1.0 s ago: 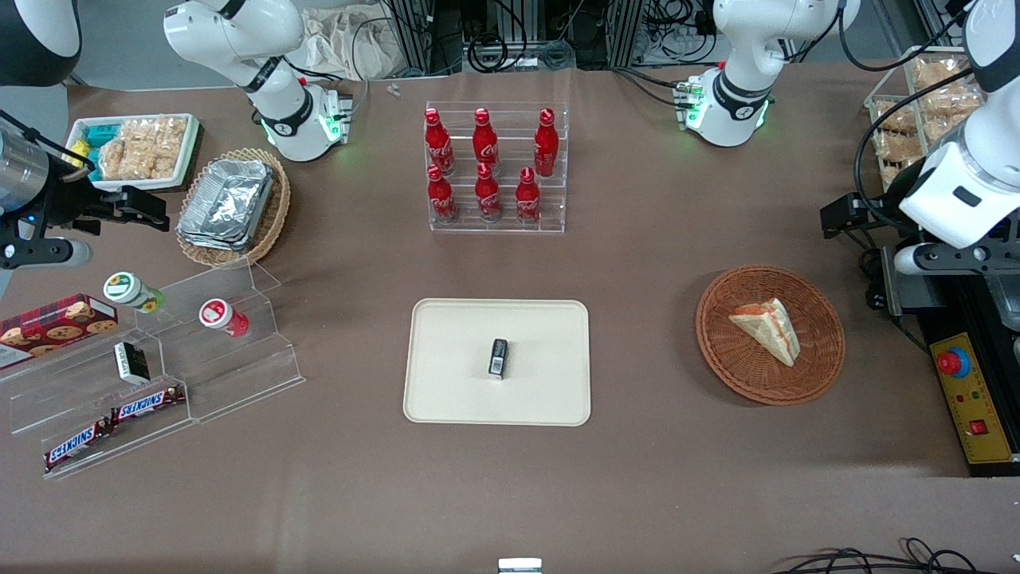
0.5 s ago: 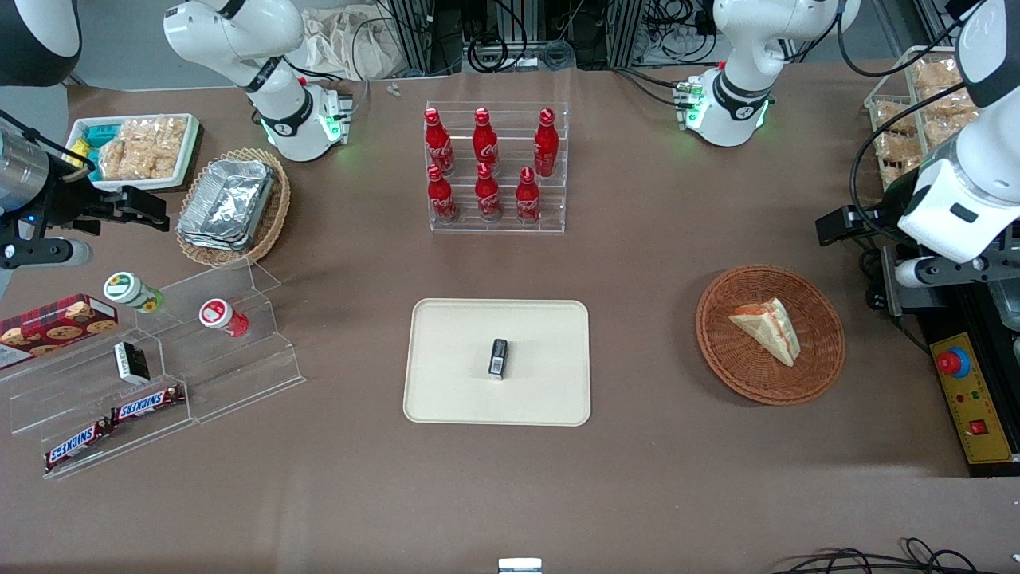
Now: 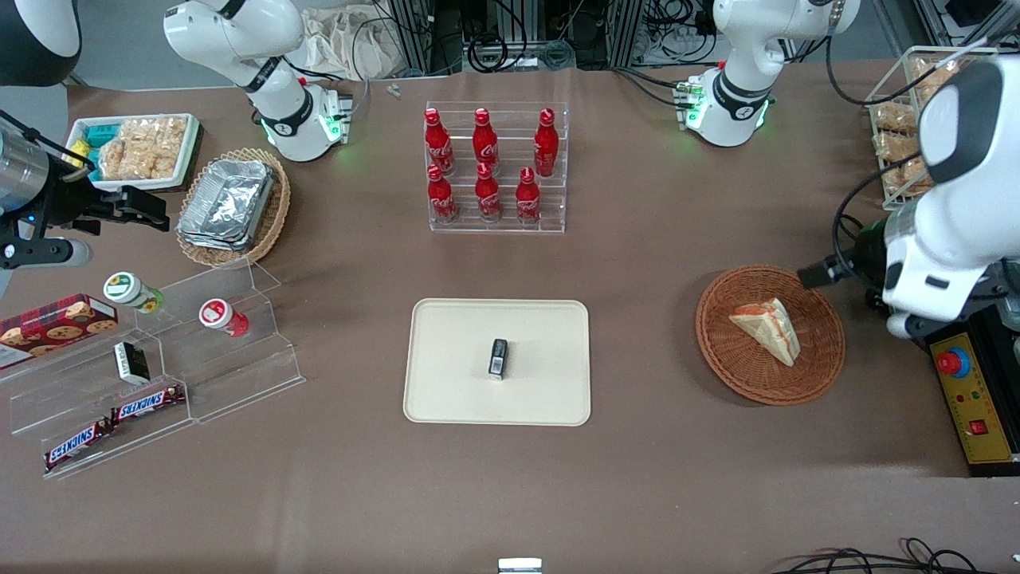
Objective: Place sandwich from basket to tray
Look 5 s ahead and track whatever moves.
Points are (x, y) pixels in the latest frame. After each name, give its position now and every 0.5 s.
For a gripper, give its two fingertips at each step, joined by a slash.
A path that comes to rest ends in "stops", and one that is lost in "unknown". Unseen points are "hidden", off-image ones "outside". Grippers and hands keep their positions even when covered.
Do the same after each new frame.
wrapped triangular sandwich: (768, 328) (768, 328) (768, 328) (777, 327) (741, 316) (645, 328) (578, 356) (569, 360) stops
gripper: (809, 289)/(860, 263) (780, 336)/(812, 303) (758, 335)/(785, 306) (769, 330)/(781, 317) (753, 305)/(762, 298) (635, 318)/(646, 316) (573, 335)/(583, 335) (563, 351)/(581, 351) (566, 351)/(612, 344) (663, 312)/(718, 308) (787, 247)/(852, 247)

